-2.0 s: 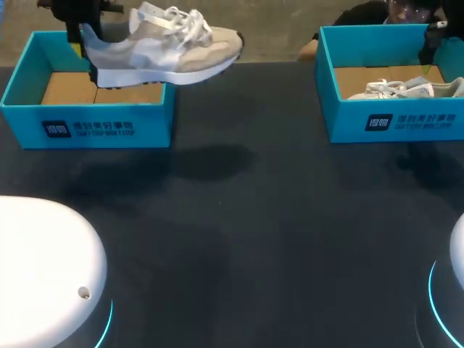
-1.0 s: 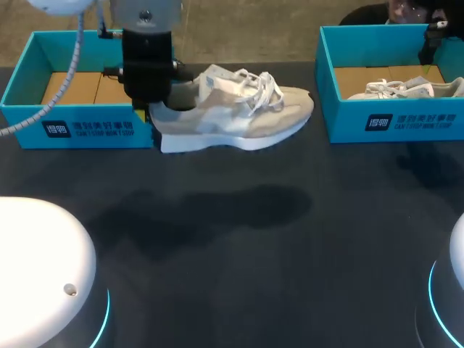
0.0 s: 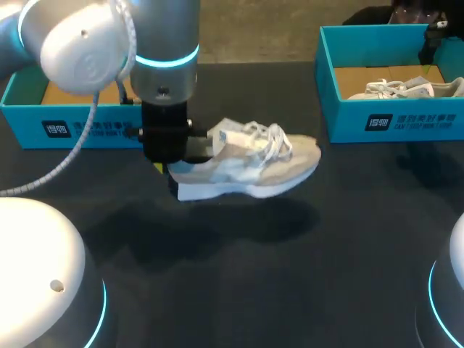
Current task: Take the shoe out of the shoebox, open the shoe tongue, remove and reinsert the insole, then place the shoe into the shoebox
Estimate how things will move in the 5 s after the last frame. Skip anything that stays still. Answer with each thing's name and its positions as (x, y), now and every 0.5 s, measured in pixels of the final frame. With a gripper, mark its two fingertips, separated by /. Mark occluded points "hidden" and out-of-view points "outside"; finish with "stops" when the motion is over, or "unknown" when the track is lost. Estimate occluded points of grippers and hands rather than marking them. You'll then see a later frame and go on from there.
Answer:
beige and white sneaker: (244, 165) (249, 196) (251, 209) (253, 214) stops
black insole with white logo: (241, 167) (246, 199) (250, 211) (251, 216) stops
robot's left gripper: (171, 166)/(163, 166) (180, 200)/(173, 201) (184, 210)/(177, 210) (188, 217)/(182, 217) (211, 207)/(176, 213) (197, 187)/(163, 208) (171, 191)/(145, 223) (155, 189)/(138, 225) (154, 189)/(143, 228) (154, 186)/(149, 225) (160, 194)/(159, 227)

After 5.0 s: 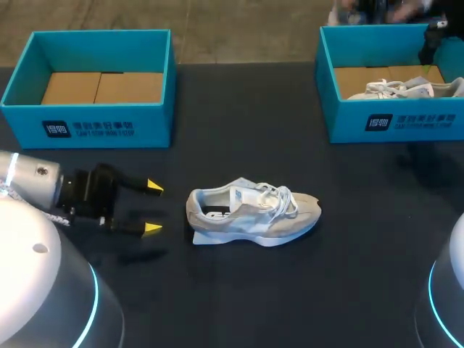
robot's left gripper: (160, 194)/(159, 227) (178, 198)/(180, 229) (194, 203)/(197, 234) (205, 204)/(209, 234) (207, 204)/(209, 232) stops
robot's right gripper: (426, 72)/outside (426, 72)/outside (426, 72)/outside (426, 72)/outside (426, 72)/outside (426, 72)/outside (426, 72)/outside (426, 72)/outside (408, 78)/(450, 77) (359, 97)/(402, 99) (310, 125)/(352, 127)

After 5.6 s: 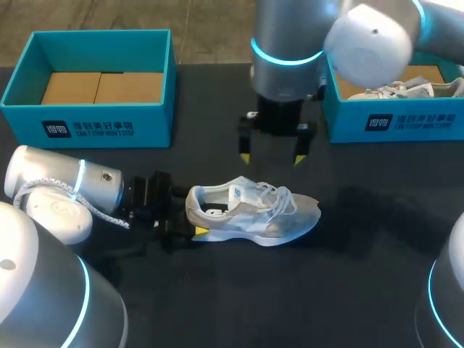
robot's right gripper: (251, 160)/(293, 161) (225, 177)/(267, 176) (218, 176)/(260, 173) (222, 190)/(263, 188) (225, 195)/(263, 191) (228, 204)/(264, 197) (240, 208)/(275, 198) (254, 199)/(272, 194) (272, 191)/(276, 190) (297, 190)/(298, 189) (307, 195)/(320, 193)

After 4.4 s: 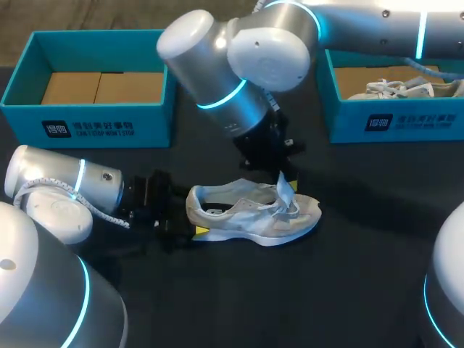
robot's right gripper: (292, 189)/(293, 189) (307, 194)/(315, 192) (301, 202)/(327, 202) (290, 198)/(328, 198) (273, 178)/(312, 170) (239, 162)/(273, 141) (228, 160)/(234, 151) (232, 177)/(232, 177) (228, 194)/(228, 194) (227, 195)/(227, 195) (232, 200)/(232, 200)

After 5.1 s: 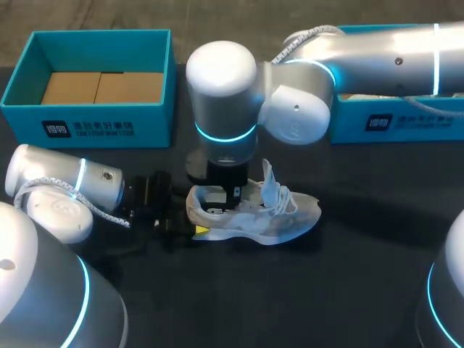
black insole with white logo: (252, 215) (252, 215) (252, 215) (251, 214) (250, 210) (247, 203) (243, 196) (234, 192) (229, 189) stops
robot's right gripper: (234, 202)/(234, 202) (241, 211)/(241, 205) (237, 214)/(238, 202) (239, 218)/(239, 213) (243, 213)/(243, 212) (253, 194)/(253, 193) (240, 181)/(240, 181) (223, 174)/(223, 171) (227, 175)/(226, 161) (226, 177)/(230, 149) (227, 177)/(232, 148)

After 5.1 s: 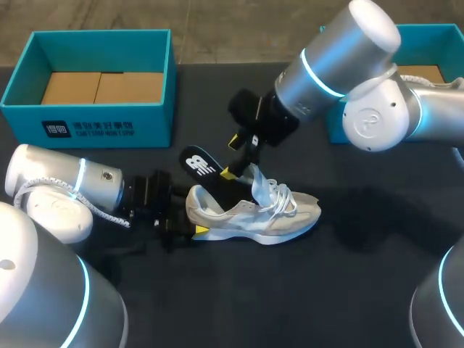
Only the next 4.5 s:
black insole with white logo: (229, 189) (229, 189) (229, 189) (229, 189) (229, 189) (227, 184) (224, 160) (230, 139) (235, 118) (239, 106)
robot's right gripper: (225, 176)/(232, 149) (220, 173)/(229, 153) (217, 171)/(222, 163) (212, 176)/(217, 171) (208, 177)/(211, 174) (208, 172)/(208, 171) (204, 136)/(204, 135) (203, 109)/(204, 108) (213, 84)/(213, 83) (218, 89)/(218, 88)

